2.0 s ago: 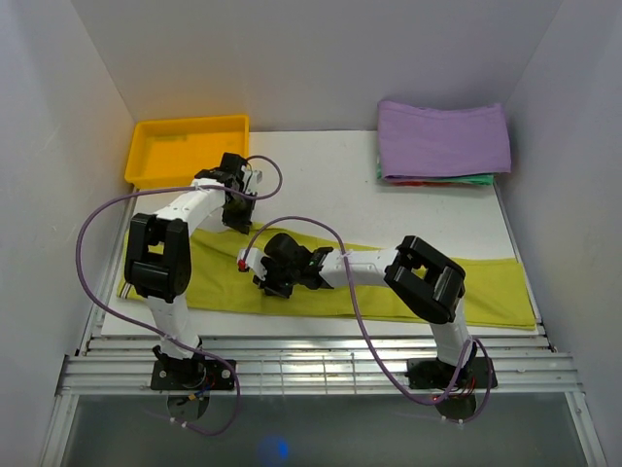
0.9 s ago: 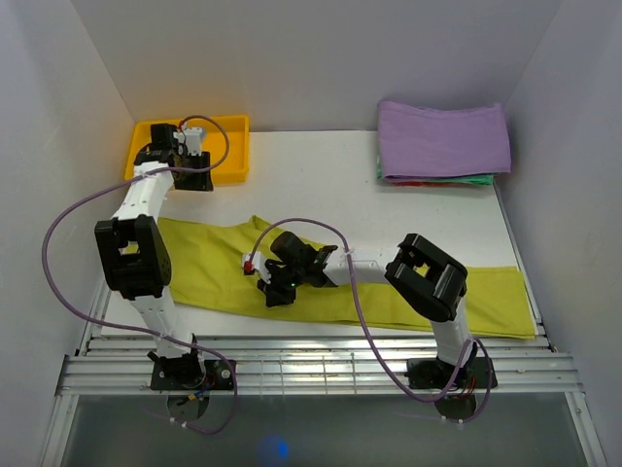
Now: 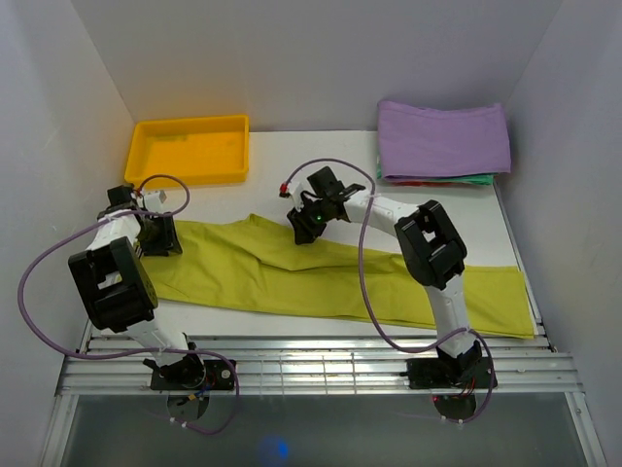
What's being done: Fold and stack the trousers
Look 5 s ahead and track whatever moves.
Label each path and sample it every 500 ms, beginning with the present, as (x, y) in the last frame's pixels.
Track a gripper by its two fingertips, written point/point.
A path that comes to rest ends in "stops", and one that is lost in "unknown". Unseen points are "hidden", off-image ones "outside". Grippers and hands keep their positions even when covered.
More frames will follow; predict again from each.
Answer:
robot's left gripper: (168, 253)/(182, 250) (164, 234)/(179, 232) (167, 231)/(182, 231) (167, 237)/(183, 237) (167, 238)/(183, 238) (167, 238)/(183, 239) (165, 240)/(179, 240) (162, 240)/(177, 240) (170, 229)/(188, 230) (251, 215)/(255, 227) (261, 233)/(261, 240)
robot's right gripper: (297, 242)/(301, 236) (430, 212)/(447, 200) (503, 265)/(518, 260) (511, 270)/(516, 268) (518, 268)/(526, 266) (510, 269)/(515, 268) (515, 270)/(515, 270) (519, 280)/(524, 279) (508, 295)/(526, 294) (518, 302)/(518, 302) (518, 302)/(519, 302)

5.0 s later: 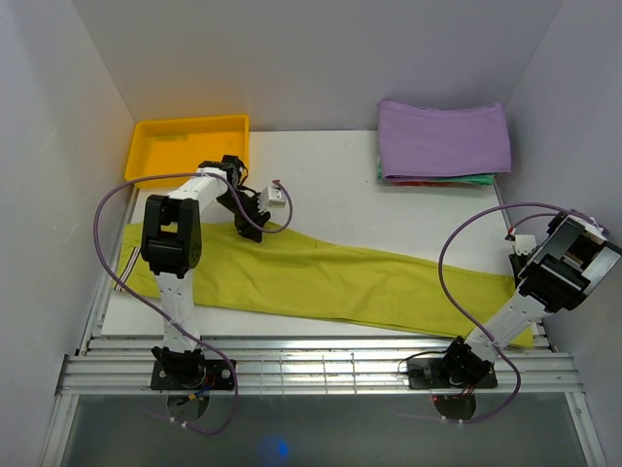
yellow-green trousers: (305, 280) (307, 270) (309, 260) (310, 252) (312, 252) (313, 252) (321, 250) (324, 250) (312, 249) (295, 249) (286, 250)
robot's left gripper: (261, 231)/(261, 241) (258, 227)/(258, 227) (245, 207)/(256, 220) (188, 195)/(213, 201) (194, 208)/(218, 212) (196, 207)/(220, 211) (196, 206)/(219, 210) (169, 220)/(196, 219) (155, 242)/(181, 236) (157, 259)/(181, 251) (161, 271)/(185, 264)
robot's right gripper: (518, 302)/(518, 302) (518, 302)/(519, 302) (515, 289)/(516, 289) (498, 231)/(521, 222) (503, 249)/(525, 249) (497, 256)/(516, 257) (512, 257)/(513, 257) (526, 241)/(526, 241) (447, 204)/(447, 204) (360, 231)/(360, 231) (317, 231)/(317, 231)

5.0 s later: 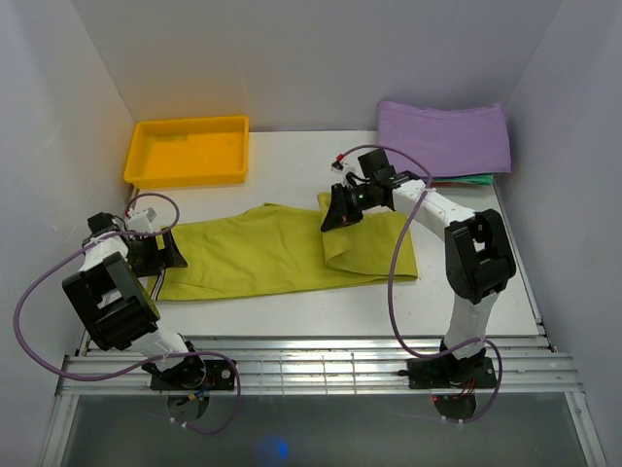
yellow-green trousers: (286, 250) (283, 251) (281, 251) (281, 251) (281, 251) (281, 251) (290, 251) (315, 249) (316, 247) (308, 248) (310, 248)
robot's left gripper: (161, 271)/(185, 264) (161, 271)/(185, 263) (161, 270)/(185, 263) (163, 269)/(187, 261) (165, 258)/(186, 250) (155, 255)/(175, 244) (136, 262)/(156, 249) (155, 276)/(172, 266) (190, 269)/(200, 263) (220, 262)/(220, 262) (233, 259)/(233, 259)
robot's right gripper: (322, 230)/(322, 230) (306, 243)/(306, 243) (300, 248)/(301, 248) (296, 239)/(310, 240) (402, 234)/(419, 234) (402, 253)/(411, 258) (401, 261)/(401, 261) (442, 248)/(442, 248) (419, 224)/(419, 224) (366, 209)/(366, 209) (306, 221)/(306, 221)

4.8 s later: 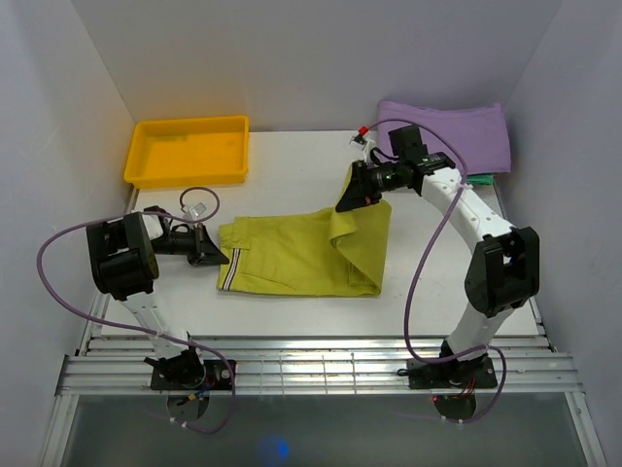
yellow-green trousers: (313, 248) (306, 249) (300, 252) (295, 253) (294, 253) stops
robot's left gripper: (229, 260)/(229, 260) (234, 259)/(234, 259) (236, 260)/(236, 260) (237, 260)/(237, 260) (237, 260)/(237, 260) (236, 261)/(237, 260) (206, 252)/(216, 243) (218, 208)/(228, 211) (242, 245)/(247, 239) (229, 232)/(235, 228) (239, 270)/(244, 265)
robot's right gripper: (335, 209)/(335, 209) (289, 228)/(289, 228) (265, 240)/(265, 240) (245, 253)/(245, 253) (236, 258)/(236, 258) (229, 262)/(233, 263) (233, 237)/(243, 232) (311, 233)/(321, 220) (320, 251)/(331, 248) (327, 238)/(339, 232) (344, 264)/(358, 258)

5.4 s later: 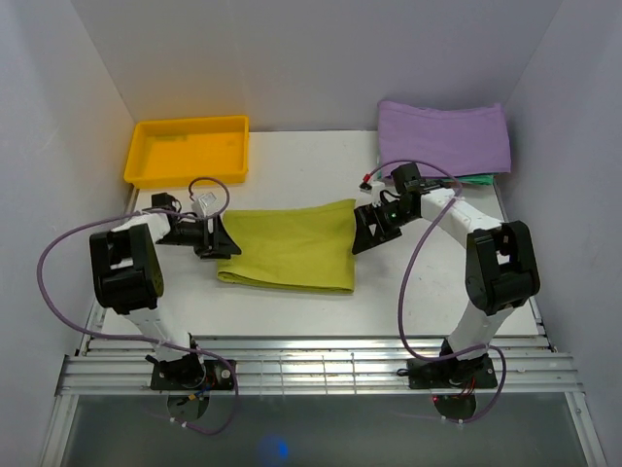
yellow-green trousers: (289, 247) (289, 247) (286, 244) (283, 238) (283, 236) (286, 232) (291, 226) (295, 222) (299, 220) (305, 215) (314, 208)
robot's left gripper: (230, 255)/(241, 251) (209, 184)/(232, 202) (290, 239)/(301, 269) (320, 254)/(329, 284) (308, 263)/(311, 269) (313, 262)/(313, 262) (323, 254)/(323, 254) (335, 250)/(335, 250) (335, 251)/(335, 251) (327, 250)/(337, 261) (249, 219)/(274, 227)
robot's right gripper: (352, 253)/(370, 246) (343, 276)/(356, 281) (340, 271)/(340, 271) (335, 258)/(335, 259) (339, 260)/(339, 260) (341, 262)/(353, 281) (339, 240)/(348, 261) (332, 229)/(341, 249) (333, 232)/(341, 247) (338, 242)/(339, 244) (342, 226)/(344, 226)

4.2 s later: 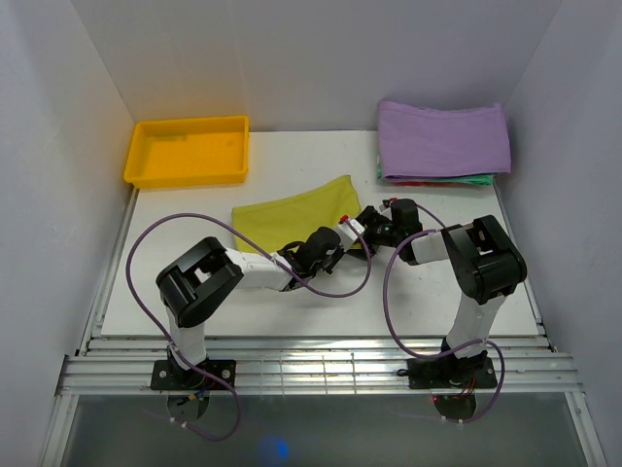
yellow-green trousers: (299, 220) (308, 213) (316, 206) (331, 186) (362, 140) (384, 119) (380, 115) (369, 115) (365, 117) (393, 122) (414, 131)
robot's left gripper: (335, 251)/(335, 251) (322, 250)/(337, 266) (246, 227)/(271, 233) (265, 251)/(284, 249) (264, 247)/(284, 248) (263, 254)/(283, 254) (265, 254)/(284, 254) (265, 258)/(283, 258) (266, 258)/(284, 259) (269, 261)/(286, 262) (271, 258)/(288, 259)
robot's right gripper: (334, 234)/(341, 247) (338, 242)/(339, 244) (344, 222)/(346, 222) (369, 186)/(371, 186) (385, 137)/(387, 137) (400, 110)/(402, 109) (390, 97)/(392, 97) (374, 88)/(376, 88) (368, 88)/(370, 87) (416, 98)/(418, 96) (459, 130)/(461, 128)

